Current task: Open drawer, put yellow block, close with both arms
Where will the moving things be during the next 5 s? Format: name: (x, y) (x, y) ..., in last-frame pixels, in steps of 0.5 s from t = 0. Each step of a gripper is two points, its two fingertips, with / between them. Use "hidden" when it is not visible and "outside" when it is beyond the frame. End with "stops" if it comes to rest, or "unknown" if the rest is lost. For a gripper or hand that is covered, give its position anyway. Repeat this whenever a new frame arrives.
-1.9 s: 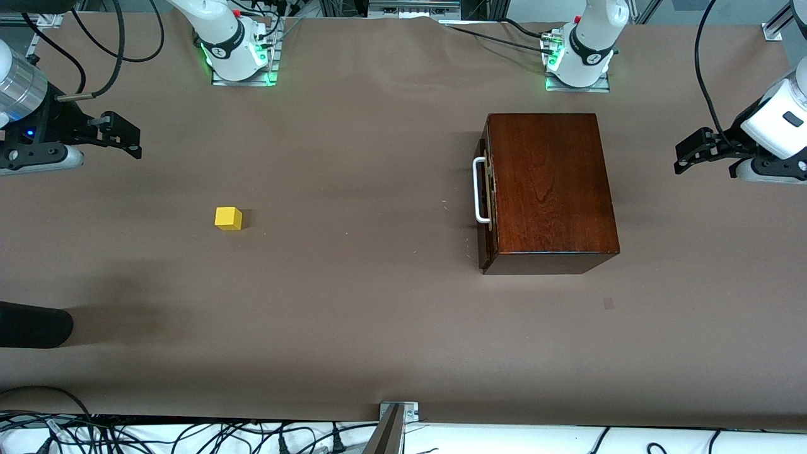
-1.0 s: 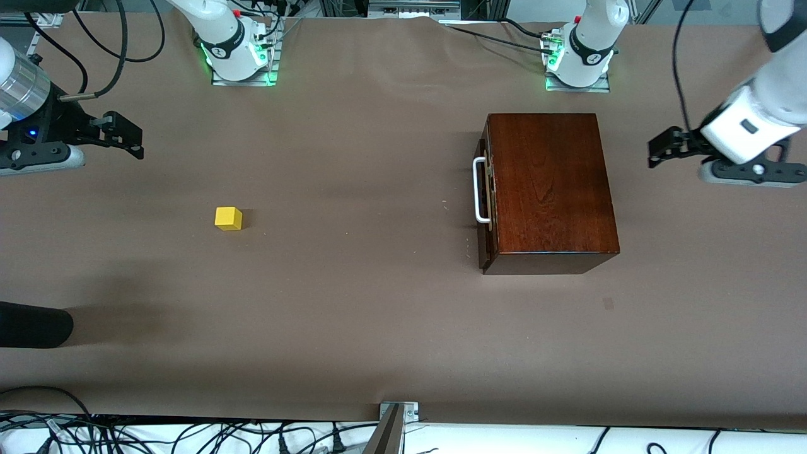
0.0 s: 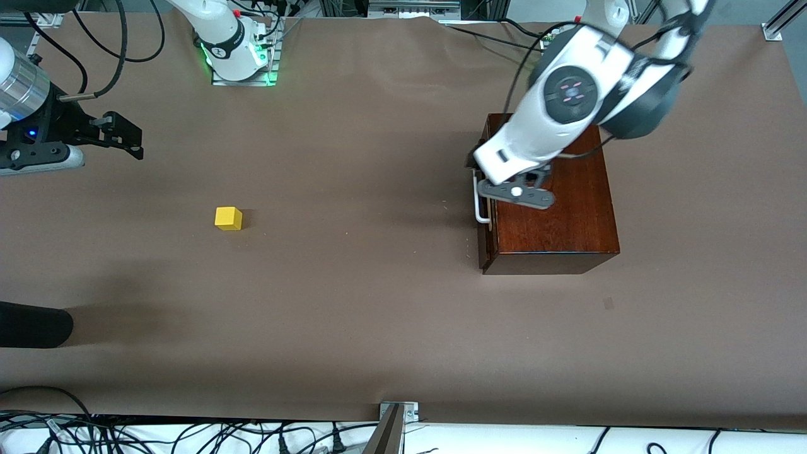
wooden drawer with white handle: (540, 192) (540, 192) (540, 192) (540, 192) (536, 192) (527, 192) (513, 192) (498, 192) (487, 192) stops
robot's left gripper: (477, 170)/(518, 179) (441, 172)/(480, 176) (441, 180)/(478, 182) (446, 183)/(482, 185) (439, 181)/(473, 182) (429, 183)/(463, 184) (407, 182)/(441, 183) (398, 181)/(432, 182) (389, 178)/(424, 181) (401, 171)/(440, 173) (489, 175)/(535, 180)
robot's right gripper: (86, 161)/(139, 155) (86, 161)/(139, 155) (84, 161)/(138, 156) (84, 161)/(138, 156) (84, 161)/(138, 156) (76, 162)/(131, 158) (75, 164)/(130, 160) (91, 170)/(142, 166) (93, 172)/(144, 167) (95, 173)/(146, 168) (119, 195)/(166, 190)

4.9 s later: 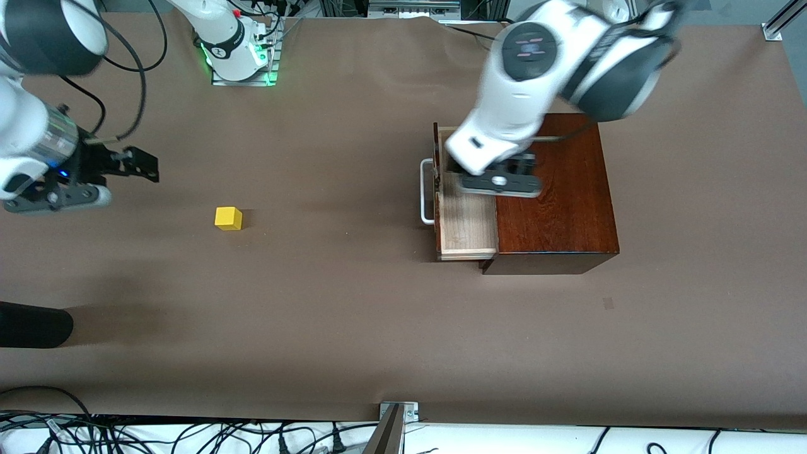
yellow block: (228, 218) (228, 218) (228, 218) (228, 218) (228, 218) (246, 218) (267, 218) (301, 212) (387, 176) (454, 150) (461, 154)
robot's left gripper: (464, 175)/(508, 178) (603, 173)/(654, 182) (698, 171)/(753, 174) (697, 162)/(751, 165) (697, 158)/(751, 159) (706, 152)/(759, 151) (714, 168)/(764, 166) (713, 183)/(763, 180) (706, 184)/(756, 183) (701, 191)/(752, 190) (700, 192)/(750, 191)
robot's right gripper: (108, 185)/(156, 179) (150, 221)/(191, 217) (179, 222)/(215, 221) (198, 216)/(231, 216) (208, 218)/(240, 219) (218, 222)/(236, 223) (233, 228)/(253, 225) (289, 217)/(310, 208) (383, 179)/(399, 163) (446, 162)/(455, 146) (464, 163)/(468, 146)

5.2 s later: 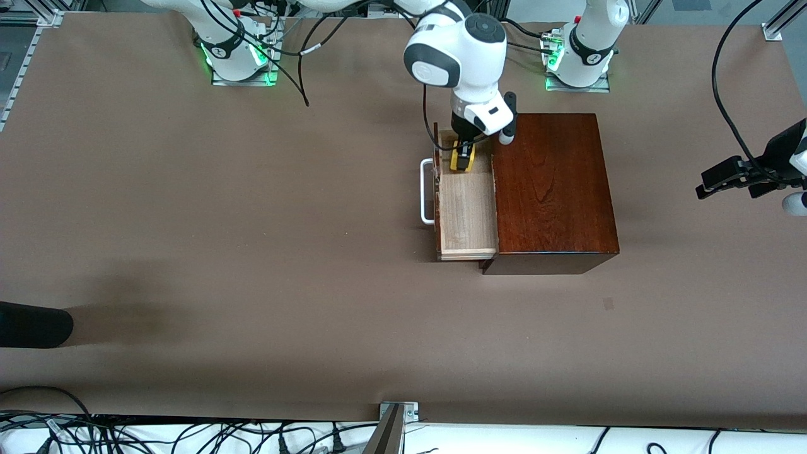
yellow block: (463, 156) (454, 170) (455, 178) stops
robot's left gripper: (700, 192)/(750, 191) (679, 192)/(728, 194) (676, 194)/(725, 196) (668, 196)/(716, 198) (662, 196)/(711, 202) (593, 184)/(639, 201) (498, 164)/(530, 194) (410, 163)/(426, 200) (393, 158)/(399, 192) (414, 156)/(418, 190) (424, 157)/(425, 191)
robot's right gripper: (461, 169)/(463, 153) (454, 182)/(454, 165) (457, 189)/(457, 172) (457, 196)/(456, 169) (448, 180)/(454, 146) (297, 227)/(334, 189) (148, 205)/(200, 175) (106, 156)/(159, 137) (94, 150)/(148, 140) stops

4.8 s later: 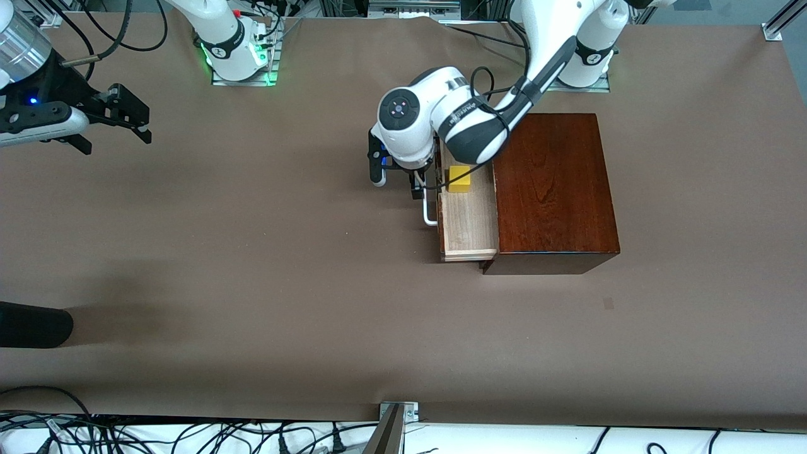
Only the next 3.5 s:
wooden drawer with white handle: (489, 192) (513, 192) (532, 192) (540, 192) stops
robot's left gripper: (420, 158)/(422, 191) (436, 156)/(439, 190) (468, 161)/(475, 194) (460, 157)/(465, 191) (438, 152)/(450, 188) (524, 182)/(558, 216) (613, 187)/(662, 209) (642, 177)/(696, 182)

